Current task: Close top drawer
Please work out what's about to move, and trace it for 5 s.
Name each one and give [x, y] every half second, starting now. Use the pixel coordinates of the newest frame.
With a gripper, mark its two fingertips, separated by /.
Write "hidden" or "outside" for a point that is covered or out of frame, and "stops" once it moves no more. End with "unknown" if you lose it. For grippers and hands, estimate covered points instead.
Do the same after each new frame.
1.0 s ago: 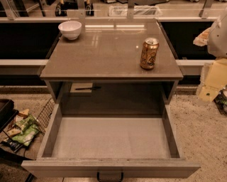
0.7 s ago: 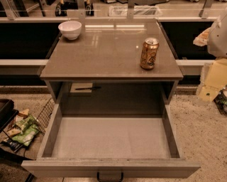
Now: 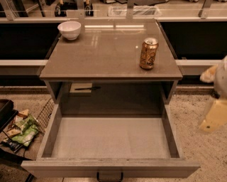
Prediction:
grey top drawer: [111, 129] [111, 129] [111, 129] [111, 129] [111, 129] [111, 129] [111, 129] [111, 124] [111, 117] [111, 109] [111, 105]
robot gripper with yellow fingers: [201, 78]/[202, 130] [206, 125]/[206, 153] [206, 173]/[211, 181] outside outside outside [163, 181]/[165, 181] [152, 178]/[153, 181] [144, 168]/[144, 175] [140, 152]/[139, 159] [137, 146]/[135, 151]

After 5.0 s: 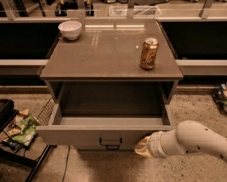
grey top drawer: [111, 105] [111, 98] [112, 91] [112, 86] [112, 84] stops
robot gripper with yellow fingers: [137, 146]/[135, 151] [136, 141]/[136, 146] [137, 134]/[137, 139] [139, 125]/[138, 129] [142, 112]/[142, 116] [142, 113]/[142, 116] [145, 114]/[144, 118] [150, 115]/[151, 119] [166, 109]/[169, 113] [206, 122]/[209, 126] outside

